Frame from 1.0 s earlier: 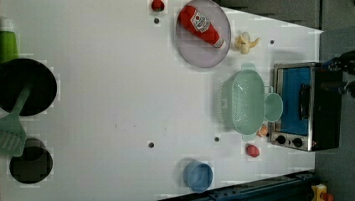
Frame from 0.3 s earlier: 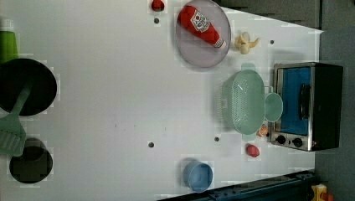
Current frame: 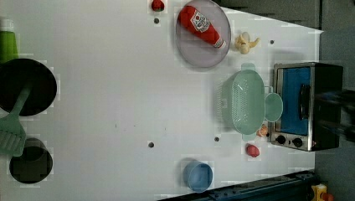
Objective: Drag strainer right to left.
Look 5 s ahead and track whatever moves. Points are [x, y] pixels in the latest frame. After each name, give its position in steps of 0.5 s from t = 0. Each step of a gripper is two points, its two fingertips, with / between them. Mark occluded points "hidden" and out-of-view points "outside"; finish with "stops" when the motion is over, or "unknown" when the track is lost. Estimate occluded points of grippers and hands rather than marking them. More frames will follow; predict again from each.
green oval strainer: [243, 102] [243, 102] [243, 102] [240, 103] [231, 105] [218, 105] [199, 111] [184, 110] [171, 108] [154, 107] [141, 112]
black robot gripper: [314, 96]/[316, 123] [237, 110]/[245, 133] [232, 98]/[234, 124] [229, 97]/[230, 122] [220, 97]/[220, 123] [206, 97]/[206, 124] [185, 102]/[184, 130] [168, 100]/[166, 128] [154, 96]/[152, 126] [134, 95]/[133, 126] [118, 102]/[120, 132]

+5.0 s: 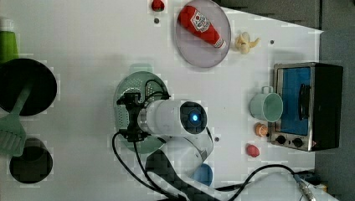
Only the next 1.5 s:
black robot gripper: [118, 102]/[119, 132] [125, 105]/[132, 135] [200, 87]/[208, 116] [264, 65]/[273, 98]

